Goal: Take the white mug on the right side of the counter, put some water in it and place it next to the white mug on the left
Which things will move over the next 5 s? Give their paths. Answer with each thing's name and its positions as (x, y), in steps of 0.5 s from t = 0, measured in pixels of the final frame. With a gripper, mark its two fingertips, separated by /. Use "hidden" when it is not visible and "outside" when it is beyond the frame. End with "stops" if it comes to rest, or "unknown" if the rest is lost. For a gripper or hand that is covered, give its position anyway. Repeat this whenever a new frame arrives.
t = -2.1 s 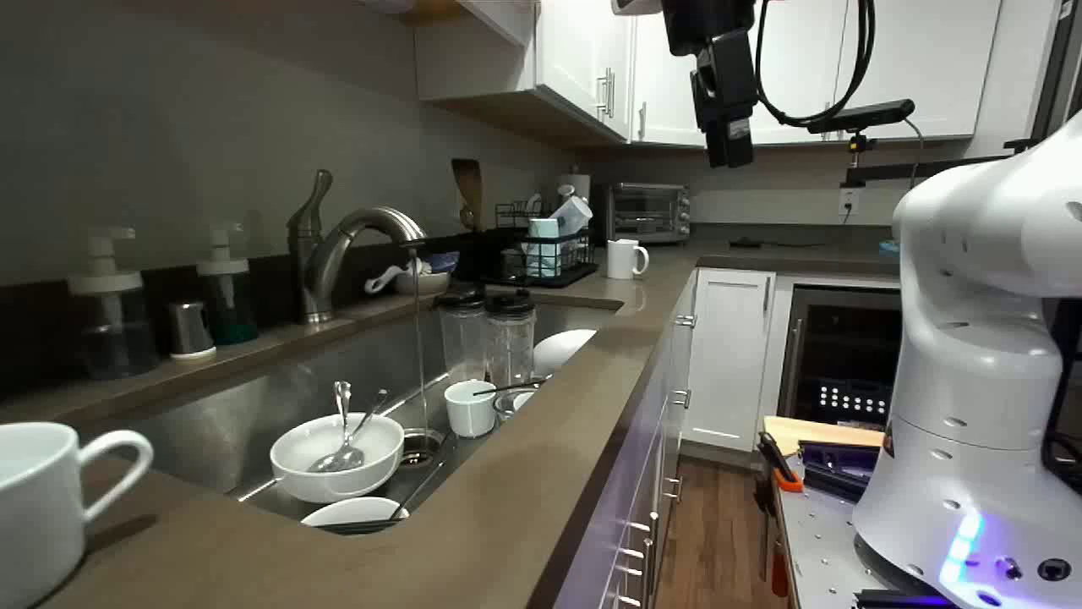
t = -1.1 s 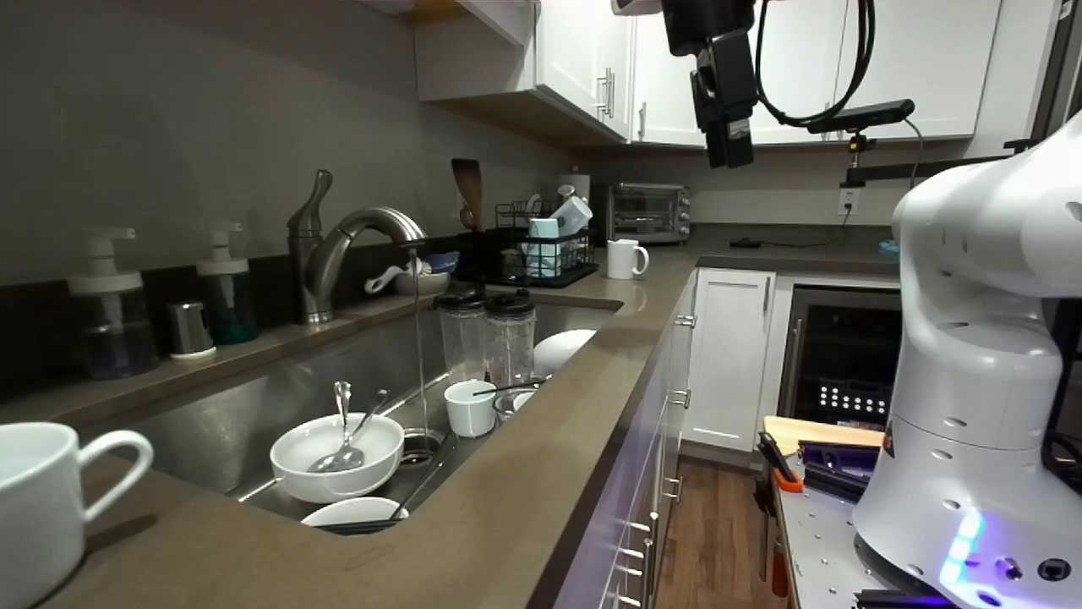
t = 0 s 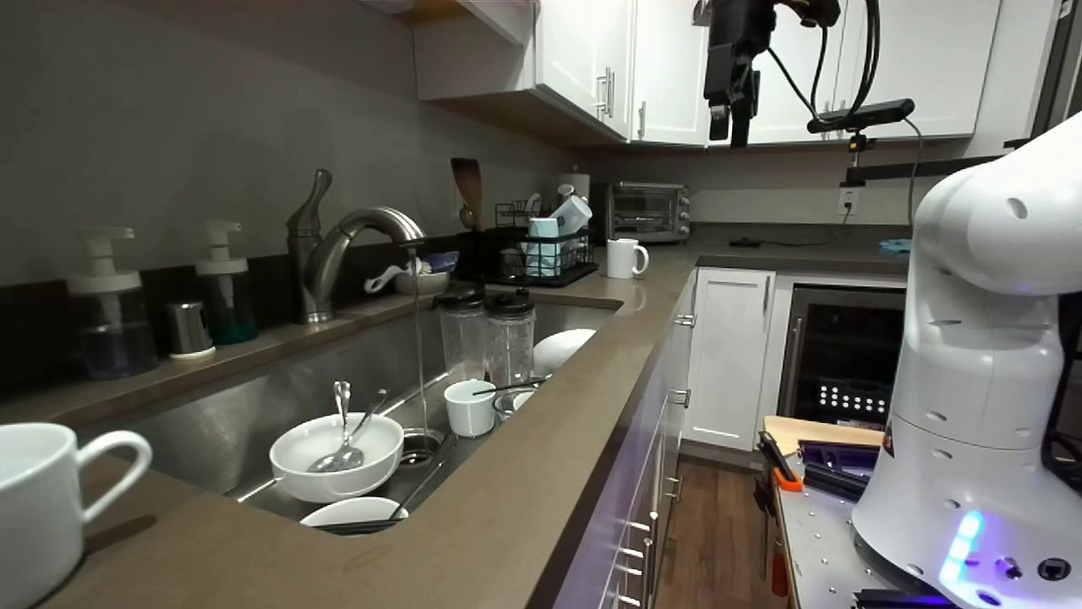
gripper: (739, 149)/(719, 143) (743, 154)/(713, 155) (731, 171)/(699, 173) (726, 175)/(692, 177) (713, 179)/(678, 183) (694, 201)/(660, 204) (698, 211)/(667, 217) (698, 211)/(667, 217) (698, 211)/(667, 217) (703, 212)/(671, 219) (713, 224)/(684, 230)

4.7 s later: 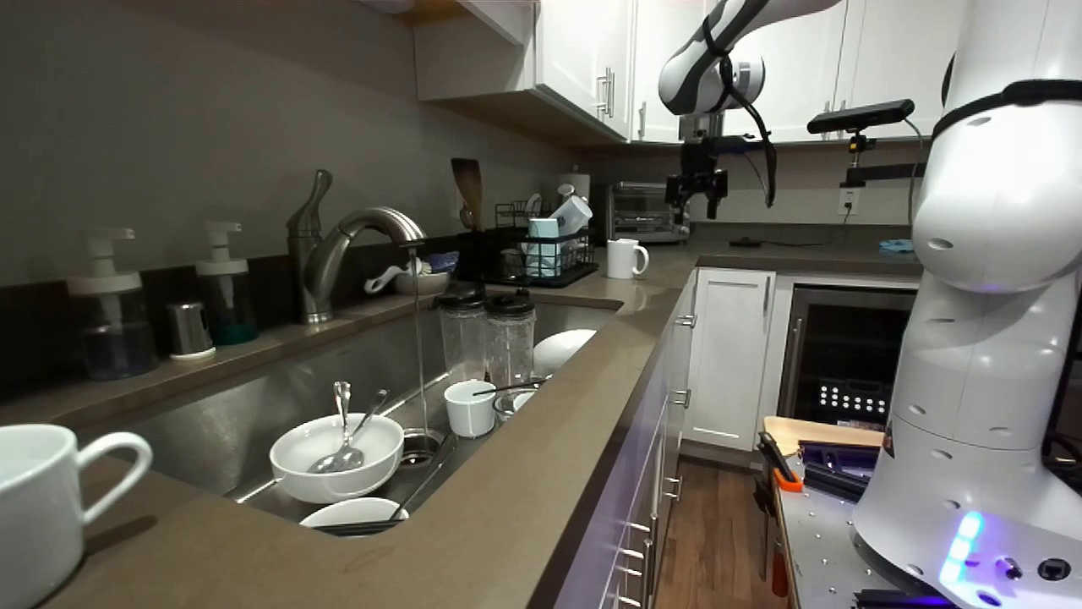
gripper: (710, 219)/(680, 225) (708, 223)/(682, 228) (687, 220)/(664, 223) (675, 233)/(654, 235) (673, 237)/(652, 240) (672, 237)/(651, 240) (668, 240)/(647, 243) (663, 246)/(642, 250) (658, 247)/(638, 252) (650, 249)/(630, 253) (645, 254)/(625, 258)

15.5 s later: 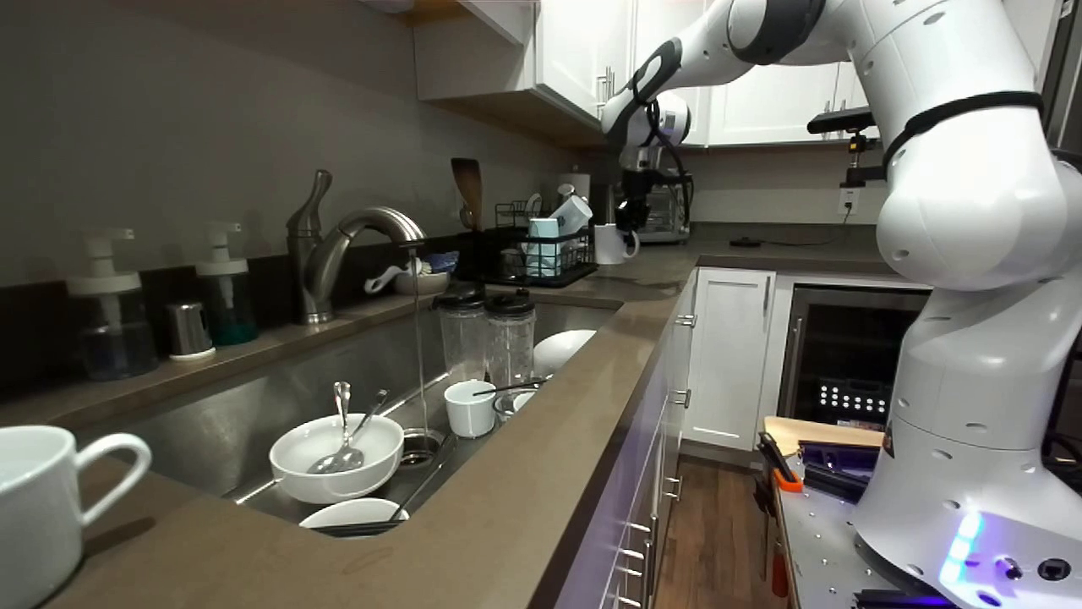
white mug: (614, 244) (604, 251) (593, 258) (586, 262) (579, 261) (566, 261) (550, 261) (545, 261) stops
gripper: (630, 244)/(628, 244) (629, 246)/(627, 247) (614, 255)/(612, 256) (605, 261)/(603, 261) (599, 258)/(597, 259) (586, 257)/(584, 258) (571, 256)/(569, 257) (565, 257)/(563, 257) (565, 258)/(563, 259) (554, 264)/(552, 266) (560, 256)/(557, 258)

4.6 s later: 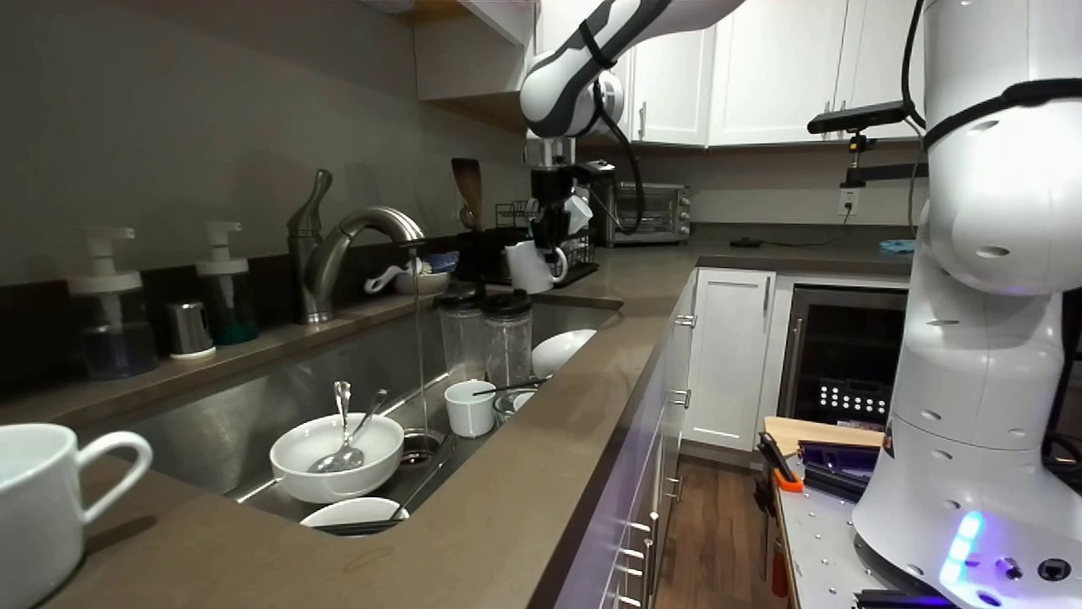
white mug: (533, 267) (542, 261) (543, 253) (543, 252) (543, 252) (541, 255) (538, 258) (536, 261) (536, 261) (530, 252) (504, 250)
gripper: (554, 263)/(552, 265) (562, 255)/(560, 257) (563, 247)/(561, 249) (563, 247)/(561, 248) (563, 247)/(561, 248) (563, 247)/(561, 248) (563, 247)/(561, 249) (556, 256)/(554, 258) (556, 258)/(554, 259) (556, 244)/(554, 246) (523, 246)/(521, 248)

